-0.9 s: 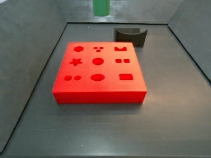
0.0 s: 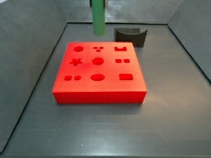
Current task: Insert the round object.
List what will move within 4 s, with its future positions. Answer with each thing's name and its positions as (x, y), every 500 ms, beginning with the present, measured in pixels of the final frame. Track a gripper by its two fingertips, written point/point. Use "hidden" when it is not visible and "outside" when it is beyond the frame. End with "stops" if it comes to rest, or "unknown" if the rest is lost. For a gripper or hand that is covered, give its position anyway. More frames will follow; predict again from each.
green cylinder: (99, 15) (97, 22) (96, 31) (96, 39) (96, 46) (100, 46) (100, 48) (99, 54) (98, 61)
gripper: (106, 6)/(91, 7) (103, 19)/(89, 19) (103, 26)/(88, 26) (105, 38)/(91, 38) (103, 42)/(89, 41) (106, 42)/(93, 42) (103, 41)/(90, 42) (105, 49)/(92, 49) (104, 59)/(91, 60)

